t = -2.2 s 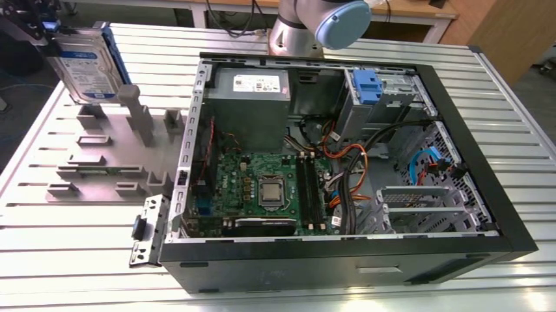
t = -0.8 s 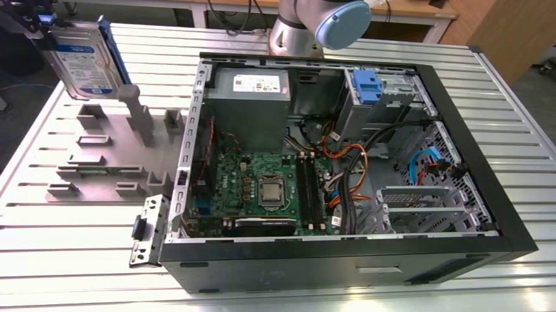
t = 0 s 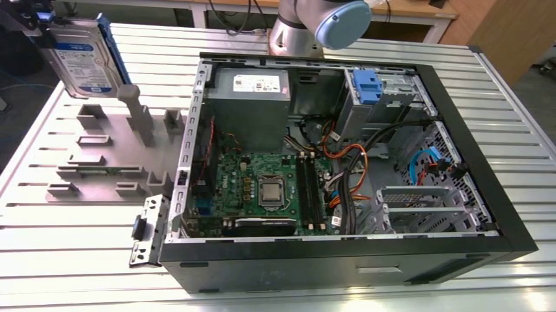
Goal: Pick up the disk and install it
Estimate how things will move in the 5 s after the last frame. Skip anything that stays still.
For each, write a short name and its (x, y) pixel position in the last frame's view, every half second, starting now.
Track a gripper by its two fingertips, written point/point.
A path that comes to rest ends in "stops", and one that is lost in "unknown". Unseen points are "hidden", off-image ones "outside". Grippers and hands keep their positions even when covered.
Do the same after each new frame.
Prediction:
hard disk in blue caddy: (86, 59) (85, 58) (85, 57) (84, 55) (83, 54) (82, 53) (82, 51) (81, 50) stops
robot gripper: (46, 47)/(52, 39) (45, 45)/(51, 38) (45, 44)/(51, 36) (44, 42)/(50, 34) (42, 40)/(48, 33) (41, 39)/(47, 31) (40, 37)/(46, 29) (39, 35)/(45, 27) (38, 33)/(44, 25) stops

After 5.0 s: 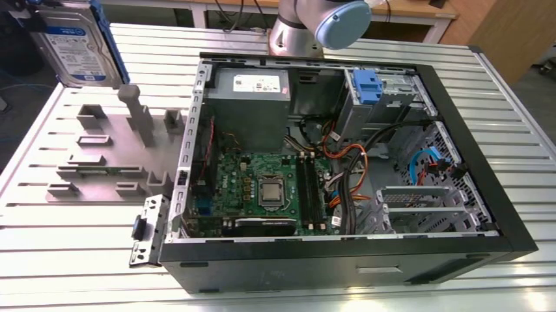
hard disk in blue caddy: (78, 46) (78, 45) (77, 43) (77, 42) (76, 40) (75, 38) (74, 36) (73, 33) (72, 31) stops
robot gripper: (36, 30)/(42, 23) (35, 29)/(41, 21) (34, 28)/(40, 20) (33, 26)/(39, 18) (31, 24)/(37, 16) (30, 22)/(36, 14) (28, 19)/(35, 12) (27, 17)/(33, 9) (26, 14)/(32, 7) (24, 12)/(30, 4) (23, 9)/(29, 2)

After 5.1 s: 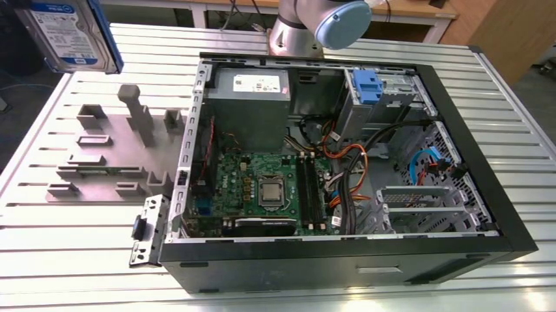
hard disk in blue caddy: (70, 27) (70, 26) (70, 26) (70, 26) (69, 23) (67, 19) (65, 15) (64, 10) (61, 6) (59, 2) (58, 3)

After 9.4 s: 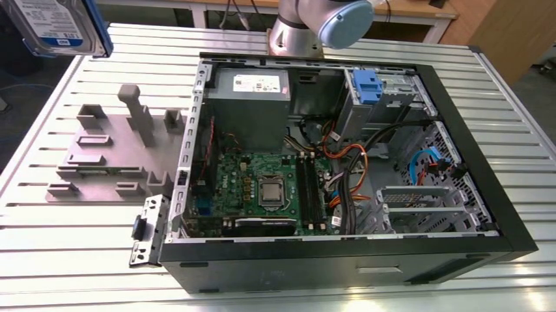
hard disk in blue caddy: (52, 3) (50, 5) (49, 7) (56, 9) (66, 10) (73, 10) (82, 10) (90, 10) (93, 12) (94, 14) (95, 17)

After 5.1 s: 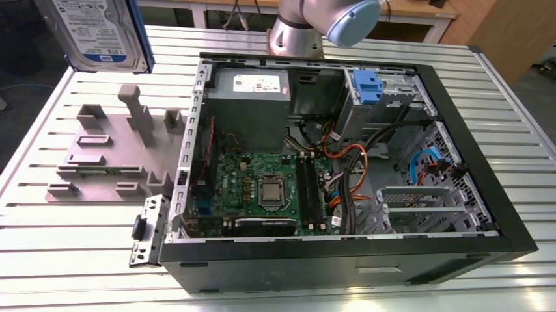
hard disk in blue caddy: (96, 17) (104, 18) (110, 20) (111, 24) (113, 27) (114, 30) (122, 32) (131, 33) (140, 34) (149, 35) (159, 36)
robot gripper: outside outside outside outside outside (61, 6)/(67, 0) (71, 8)/(77, 1) (82, 9)/(87, 2) (92, 11)/(97, 3) (102, 13)/(107, 4) (115, 13)/(120, 5)

